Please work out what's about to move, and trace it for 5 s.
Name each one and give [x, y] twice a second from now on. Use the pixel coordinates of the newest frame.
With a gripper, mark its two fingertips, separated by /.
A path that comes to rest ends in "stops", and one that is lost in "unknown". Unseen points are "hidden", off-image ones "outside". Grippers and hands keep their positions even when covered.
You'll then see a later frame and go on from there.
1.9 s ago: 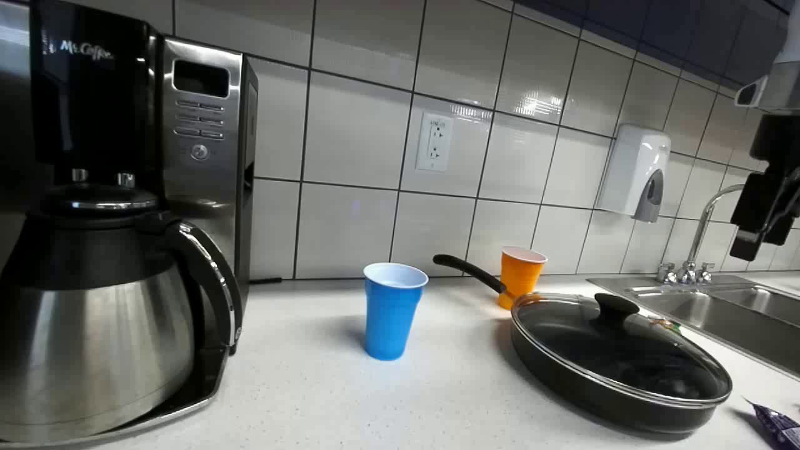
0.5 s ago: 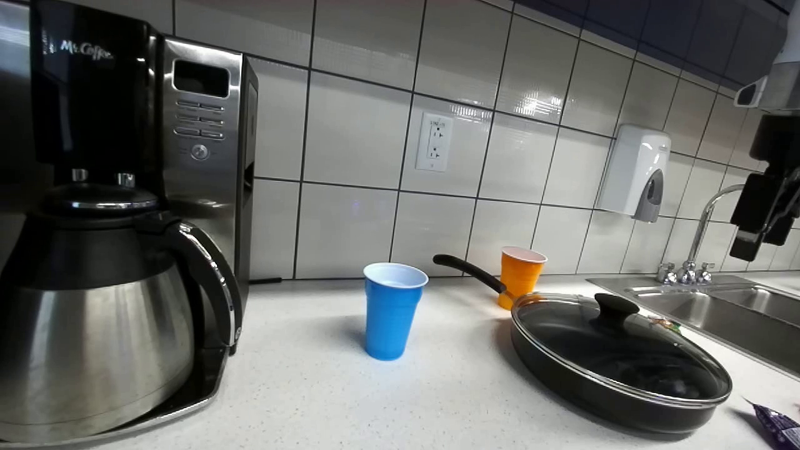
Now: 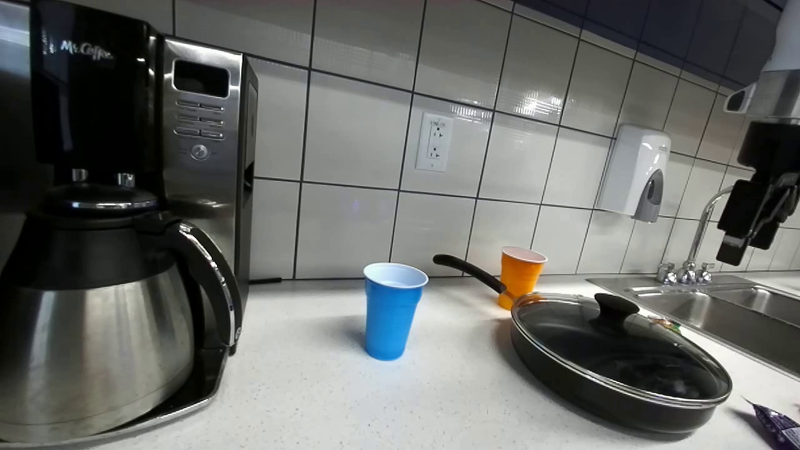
gripper: [753, 246]/[730, 262] [695, 253]/[673, 270] [642, 247]/[618, 262] [622, 275]/[593, 282] [622, 275]/[593, 283] [623, 277]/[594, 285] [627, 281]/[598, 289] [627, 294]/[598, 303] [626, 305]/[598, 313] [620, 306]/[600, 313] [619, 304]/[601, 311]

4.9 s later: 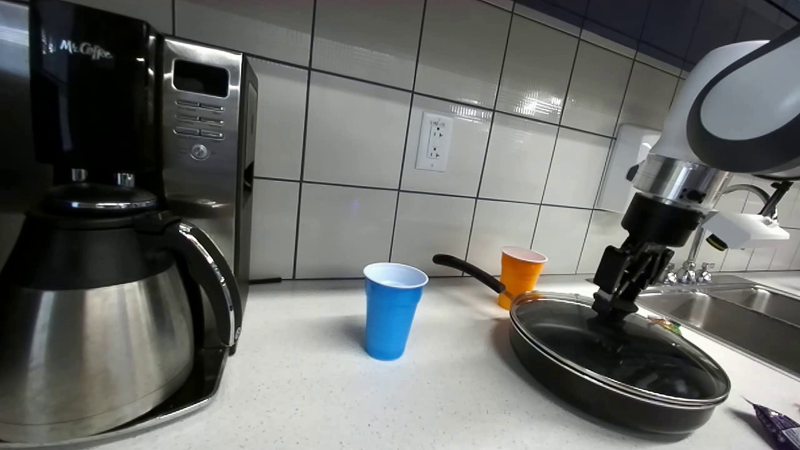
glass pan lid with black knob: [619, 346] [617, 344] [601, 335] [578, 353] [556, 373] [521, 402] [485, 429] [451, 439] [438, 443] stops
gripper: [620, 306]/[601, 312] [610, 297]/[594, 305] [591, 282]/[577, 292] [564, 283]/[546, 294] [544, 297]/[525, 313] [522, 329]/[502, 348] [494, 363]/[472, 387] [470, 387]/[447, 420] [464, 396]/[441, 432] [466, 342]/[430, 381] [546, 301]/[518, 319]

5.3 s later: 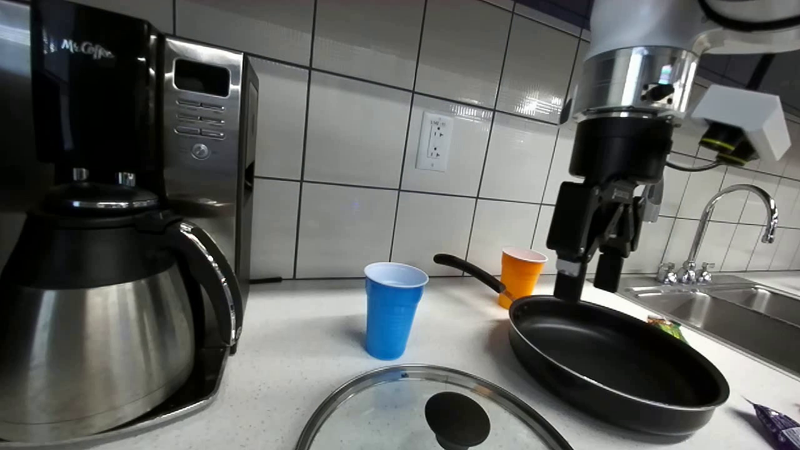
gripper: [600, 288]/[569, 299] [716, 301]/[667, 307] [774, 313]/[719, 318] [772, 314]/[718, 320] [785, 317]/[724, 319] outside/[776, 339] outside outside outside outside outside

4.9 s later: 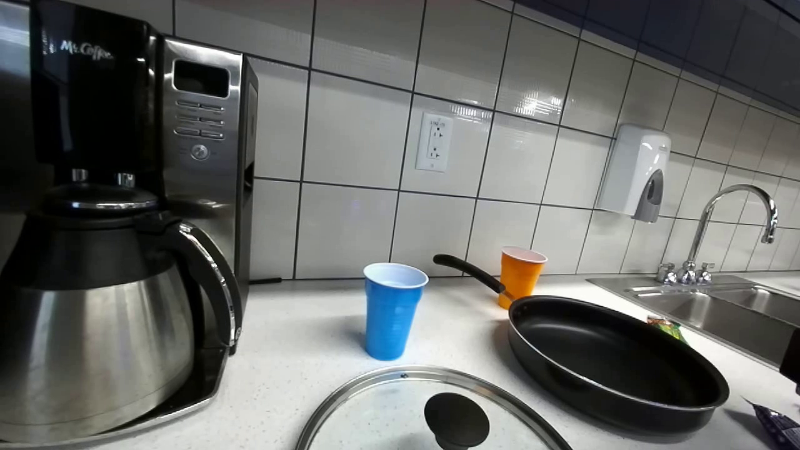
purple snack bar: [781, 429] [787, 432] [793, 434] [797, 435] [796, 431] [794, 407] [765, 367] [715, 338] [670, 345] [641, 369] [623, 362]
gripper: outside outside outside/[794, 446] outside outside outside [769, 364]/[758, 361] [710, 326]/[700, 324] [666, 331]/[657, 330] [671, 344]/[646, 340] [701, 334]/[650, 329]

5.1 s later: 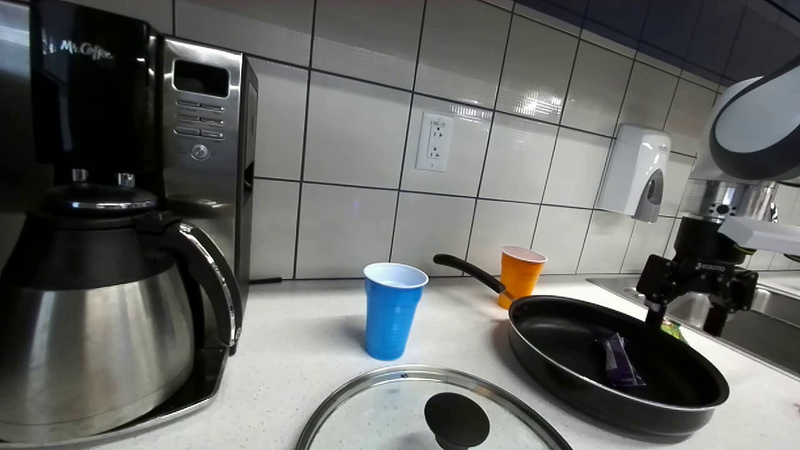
gripper: [708, 333]/[656, 328] [780, 333]/[724, 331] [787, 335]/[730, 332] [787, 335]/[730, 333] [787, 335]/[730, 333] [788, 321]/[730, 317] [773, 310]/[715, 301] [739, 322]/[684, 310] [719, 336]/[665, 323] [716, 345]/[663, 331] [712, 349]/[659, 336]

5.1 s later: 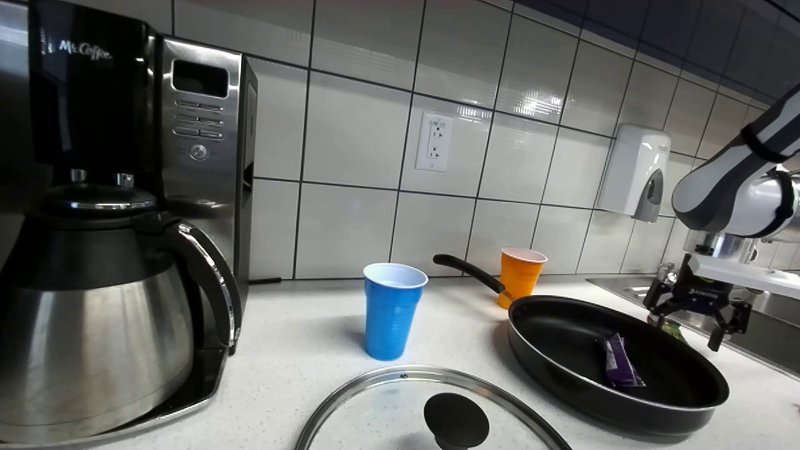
green snack bar: [670, 333] [674, 334] [680, 326] [674, 306] [660, 300] [641, 298] [621, 307] [610, 320] [587, 345] stops
gripper: [711, 349]/[659, 336] [700, 351]/[659, 340] [686, 335]/[666, 330] [682, 310]/[662, 305] [664, 299]/[646, 295] [643, 305]/[626, 301] [621, 315]/[603, 310] [622, 320]/[595, 314] [638, 315]/[592, 305] [694, 301]/[644, 297] [711, 301]/[659, 297]

